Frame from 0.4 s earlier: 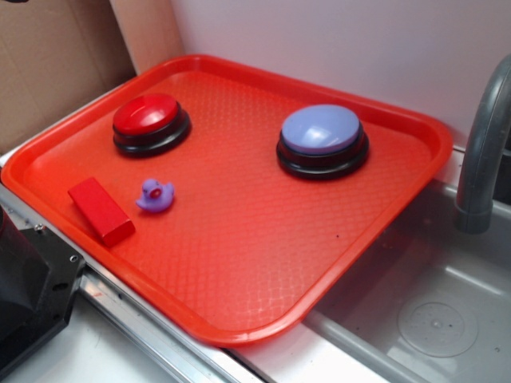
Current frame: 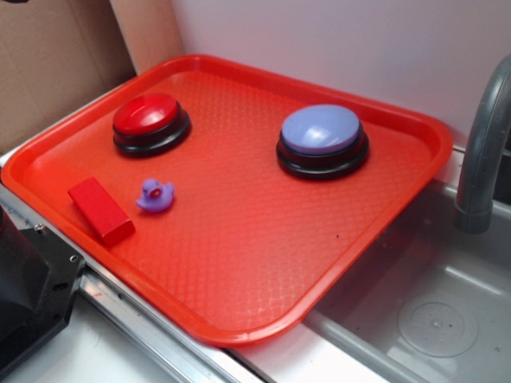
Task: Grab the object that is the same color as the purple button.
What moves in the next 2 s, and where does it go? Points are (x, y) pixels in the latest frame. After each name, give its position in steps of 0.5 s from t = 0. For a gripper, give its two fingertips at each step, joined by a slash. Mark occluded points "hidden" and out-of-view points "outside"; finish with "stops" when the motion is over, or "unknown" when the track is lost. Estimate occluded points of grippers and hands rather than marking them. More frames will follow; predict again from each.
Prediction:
black robot gripper: outside (133, 98)/(94, 63) (153, 195)/(126, 152) (162, 231)/(142, 190) (163, 227)/(145, 193)

